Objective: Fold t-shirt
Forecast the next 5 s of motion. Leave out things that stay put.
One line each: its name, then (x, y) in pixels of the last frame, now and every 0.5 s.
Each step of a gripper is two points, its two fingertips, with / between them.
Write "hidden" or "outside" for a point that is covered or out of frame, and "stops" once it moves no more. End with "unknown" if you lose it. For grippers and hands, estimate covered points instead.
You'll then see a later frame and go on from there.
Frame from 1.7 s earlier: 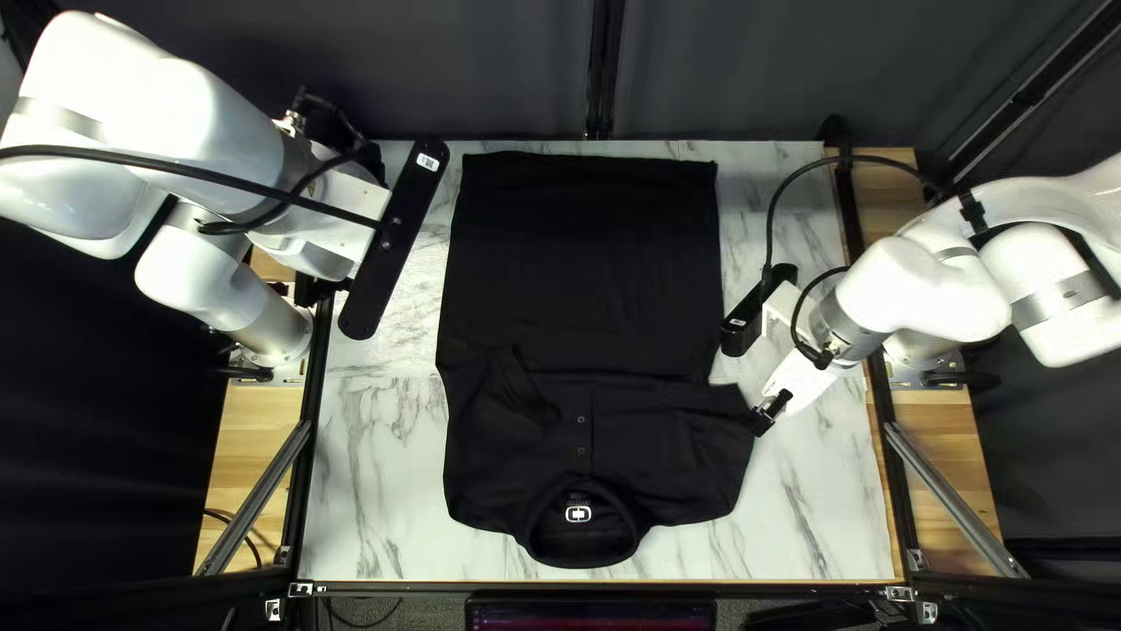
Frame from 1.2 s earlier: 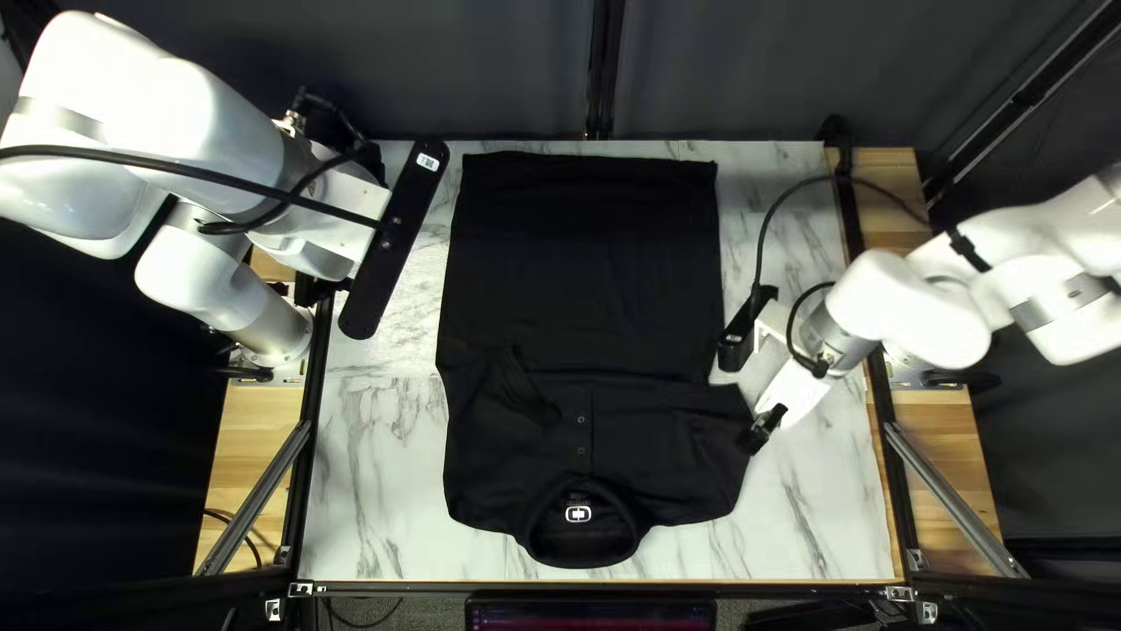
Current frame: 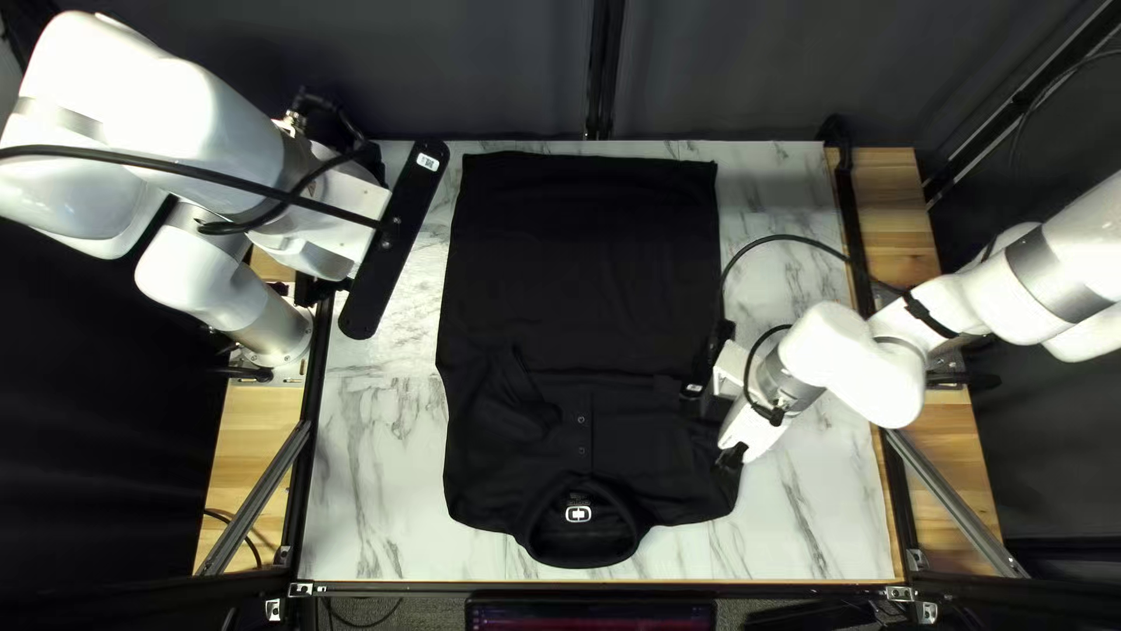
right gripper: (713, 484)/(699, 456) (722, 487)/(708, 458) (721, 492)/(707, 462) (708, 496)/(694, 466) (704, 490)/(692, 466) (707, 485)/(699, 469) (711, 479)/(707, 473) (700, 474)/(697, 469) (681, 476)/(678, 471) (688, 479)/(682, 466) (697, 482)/(688, 459)

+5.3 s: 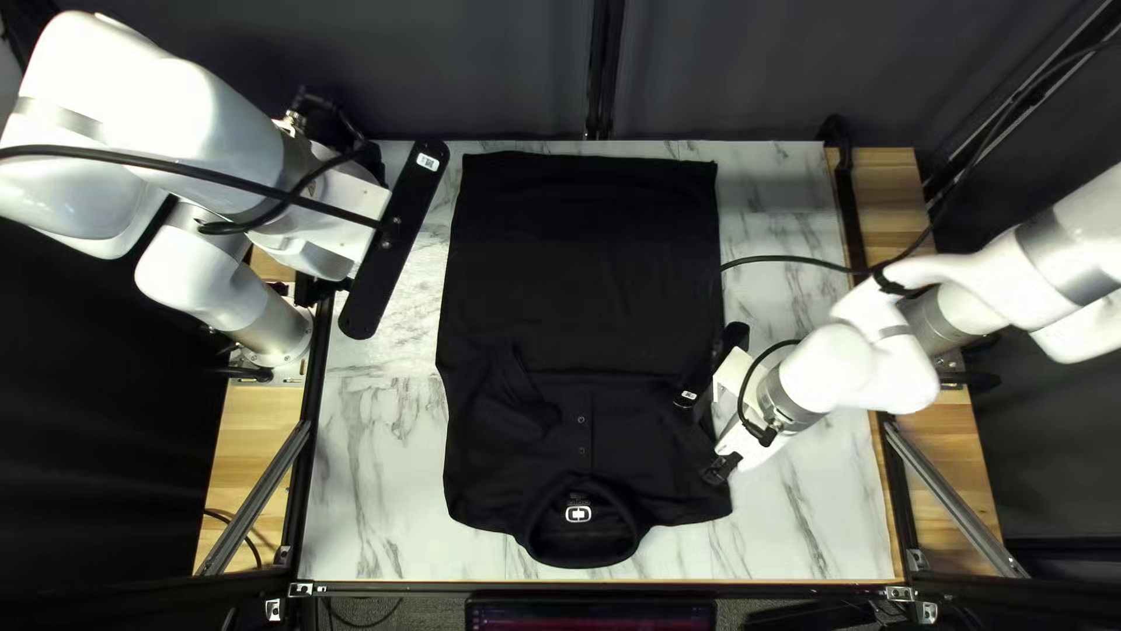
right gripper: (702, 484)/(692, 456) (697, 489)/(687, 467) (692, 485)/(688, 480) (660, 480)/(656, 475) (636, 493)/(620, 471) (635, 483)/(604, 437) (632, 454)/(607, 408) (638, 446)/(618, 395) (664, 450)/(632, 401) (699, 457)/(649, 413) (721, 463)/(661, 422)

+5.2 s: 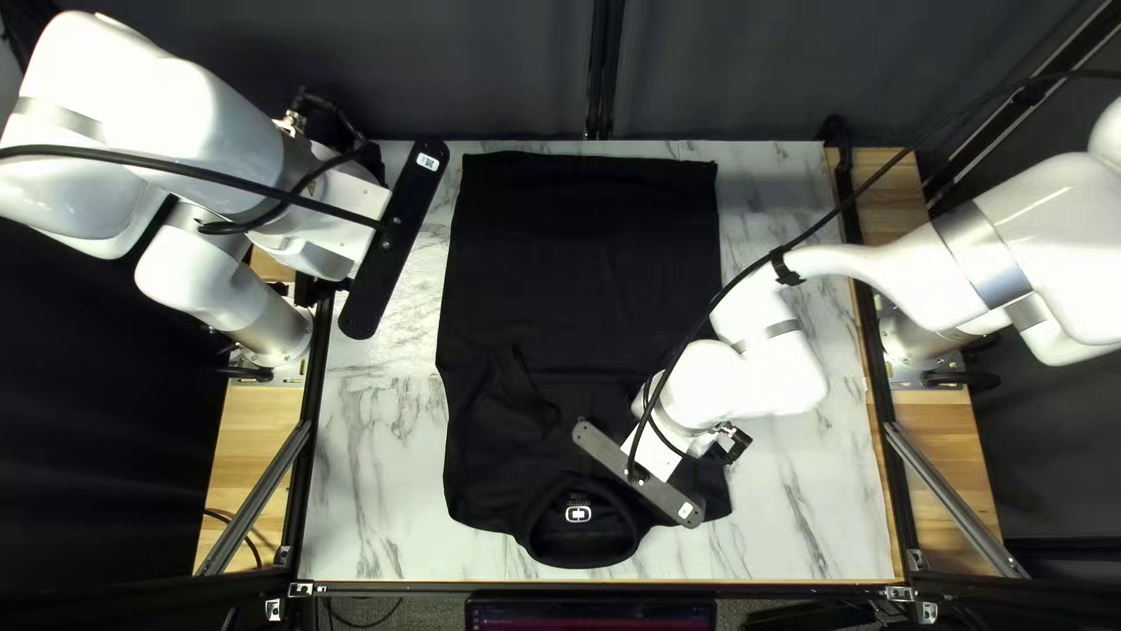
right gripper: (722, 464)/(664, 422) (706, 453)/(640, 427) (688, 449)/(625, 422) (677, 449)/(613, 428) (668, 450)/(604, 431) (667, 455)/(600, 433) (666, 460)/(598, 436) (674, 465)/(609, 433) (680, 464)/(617, 426) (680, 454)/(619, 413) (680, 443)/(620, 400)

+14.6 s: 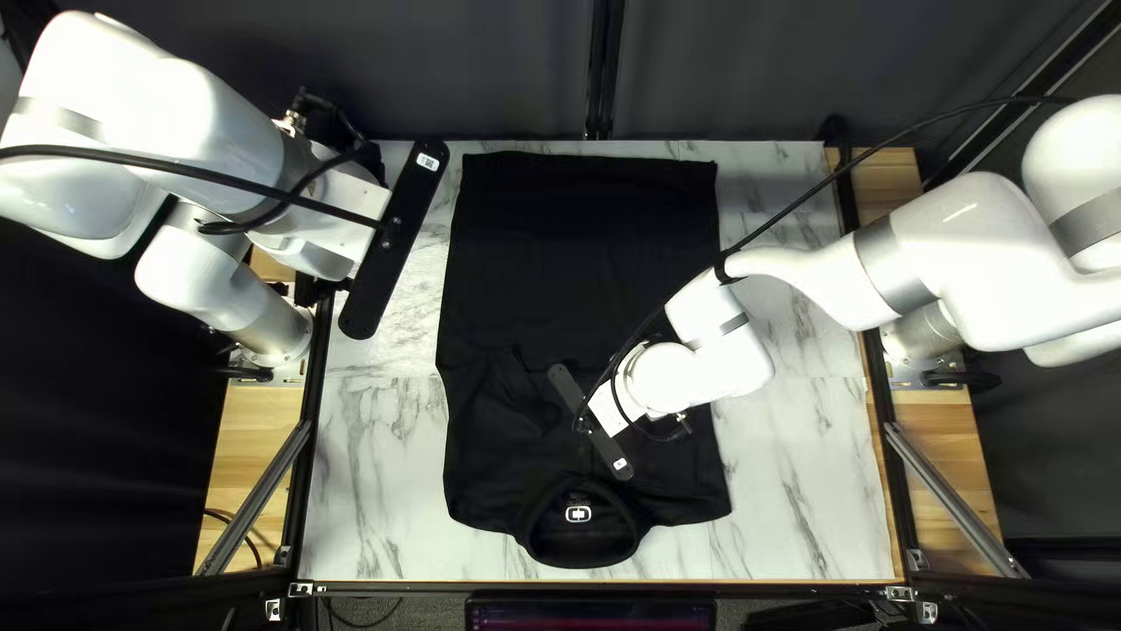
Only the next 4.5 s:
right gripper: (674, 438)/(627, 379) (675, 426)/(627, 368) (680, 432)/(625, 375) (685, 437)/(623, 381) (687, 442)/(621, 385) (683, 442)/(615, 385) (679, 442)/(610, 384) (676, 441)/(606, 383) stops

